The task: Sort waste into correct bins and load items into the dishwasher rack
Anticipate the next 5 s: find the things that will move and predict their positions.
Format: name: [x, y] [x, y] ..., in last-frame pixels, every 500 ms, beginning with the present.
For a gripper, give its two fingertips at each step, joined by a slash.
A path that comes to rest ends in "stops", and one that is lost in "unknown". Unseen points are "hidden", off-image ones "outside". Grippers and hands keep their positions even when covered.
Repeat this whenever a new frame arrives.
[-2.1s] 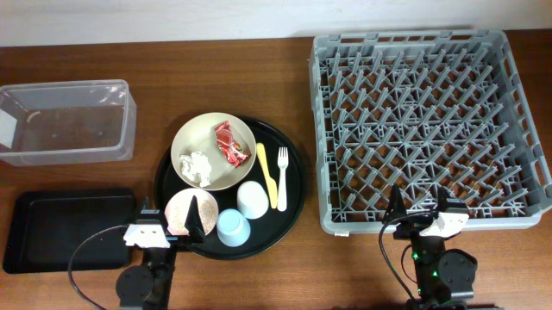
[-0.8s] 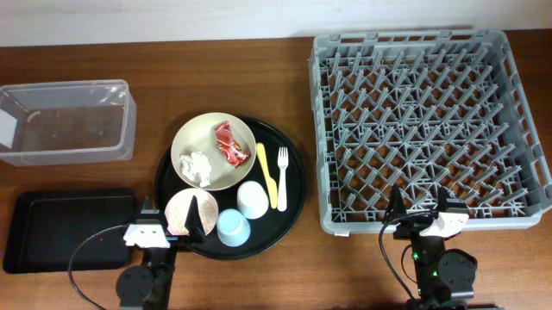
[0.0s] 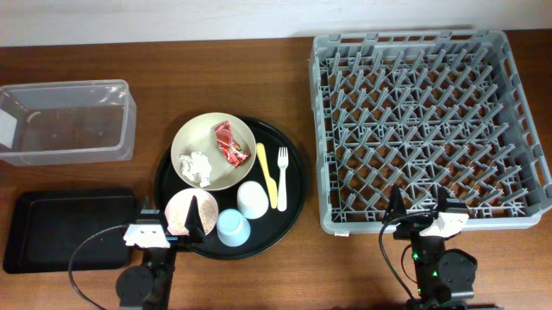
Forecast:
crumpled white napkin: [196, 168] [196, 168] [196, 168] [196, 168] [196, 168] [196, 168] [139, 152] [54, 127] [47, 129] [69, 130] [83, 133]
robot's left gripper: [147, 198]/[193, 198] [148, 195]/[194, 196] [126, 151]/[184, 159] [174, 144]/[207, 144] [187, 162]/[211, 158] [198, 169]/[208, 167] [198, 121]/[198, 121] [50, 103]/[50, 103] [51, 130]/[51, 130] [58, 120]/[69, 113] [59, 82]/[83, 66]

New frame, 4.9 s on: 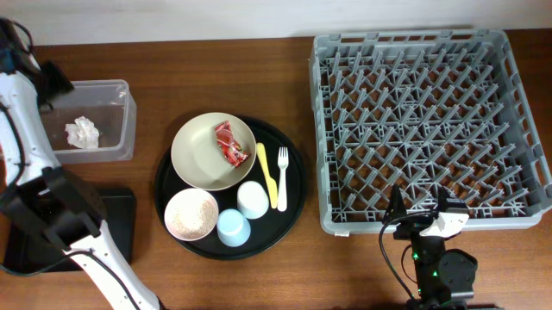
red wrapper: [230, 144] [230, 144] [228, 152] [220, 144] [175, 140] [155, 138] [155, 138] [155, 138] [155, 138] [157, 141] [142, 127]
robot's left gripper: [44, 100]/[67, 85] [171, 96]/[199, 88] [219, 157]/[244, 151] [218, 149]/[229, 147] [78, 106]/[93, 98] [104, 106]/[113, 102] [145, 127]/[161, 124] [147, 139]/[170, 134] [149, 133]/[168, 129] [152, 138]/[165, 136] [146, 110]/[146, 110]

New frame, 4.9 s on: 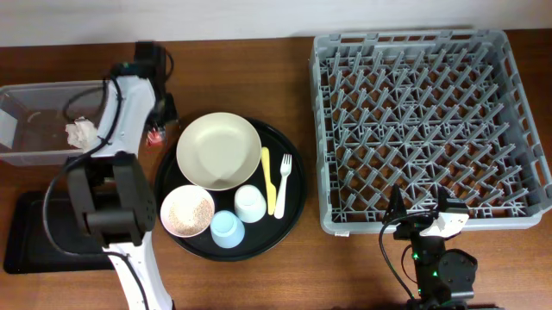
red wrapper: [156, 131] [86, 114] [115, 128] hidden [115, 128] stops
robot's left gripper: [153, 125]/[153, 125] [82, 102]/[82, 102] [67, 111]/[102, 92] [127, 185]/[169, 170] [185, 209]/[214, 198] [190, 196]/[220, 182] [193, 202]/[219, 189] [203, 203]/[222, 196] [205, 203]/[217, 198] [210, 201]/[210, 201] [207, 198]/[207, 198]

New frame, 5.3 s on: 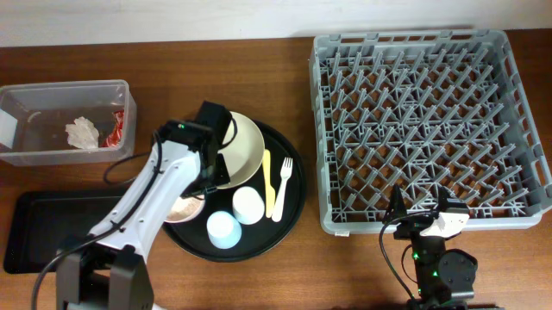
small pink bowl: [179, 197] [122, 204] [66, 211] [78, 198] [70, 199] [66, 202] [75, 198] [112, 183] [149, 168] [171, 176] [199, 166]
rice grains: [179, 199] [121, 206] [62, 213] [81, 224] [88, 232] stops
robot's left gripper: [204, 187]/[204, 187] [130, 177]/[130, 177] [77, 186]/[77, 186] [85, 201]/[85, 201] [60, 198]/[60, 198] [53, 197]/[53, 197] [62, 203]/[62, 203] [52, 167]/[52, 167] [148, 151]/[148, 151] [206, 180]/[206, 180] [223, 148]/[223, 148]

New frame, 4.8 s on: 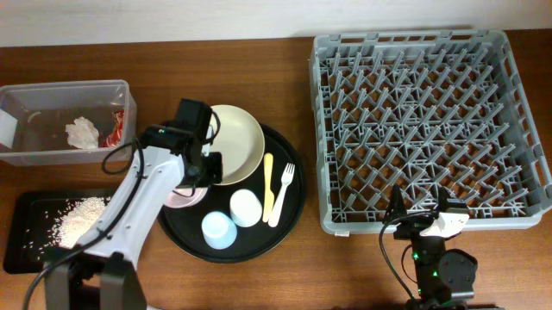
small pink bowl: [183, 183] [218, 151] [226, 158] [226, 158] [226, 158] [226, 158] [226, 158] [229, 150] [243, 113] [389, 69] [523, 63]
robot's left gripper: [206, 180]/[206, 180] [239, 148]/[243, 149] [126, 118]/[178, 110] [92, 132]/[145, 118] stops
robot's right gripper: [397, 185]/[440, 188] [397, 185]/[440, 188] [397, 185]/[440, 188] [396, 185]/[439, 188] [391, 167]/[437, 157] [300, 119]/[332, 119] [241, 156]/[268, 140] [233, 153]/[246, 144] [238, 147]/[238, 146] [438, 55]/[439, 55] outside

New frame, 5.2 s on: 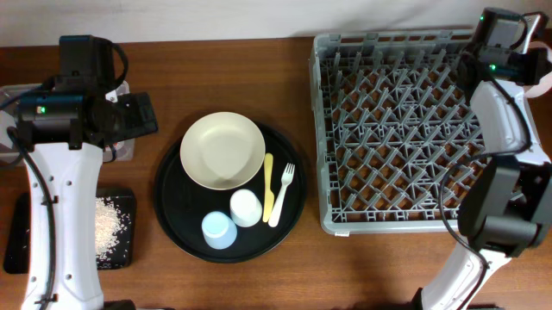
small pink bowl: [535, 71] [512, 80] [506, 79] [493, 78] hidden [492, 82] [477, 82] [454, 83] stops
robot's right gripper: [547, 69]/[547, 69] [514, 75]/[515, 75] [511, 75]/[512, 75] [463, 84]/[496, 74] [454, 78]/[473, 75] [509, 60]/[509, 60] [492, 82]/[492, 82] [468, 67]/[469, 67] [462, 77]/[462, 77] [305, 98]/[326, 91] [249, 146]/[267, 136]

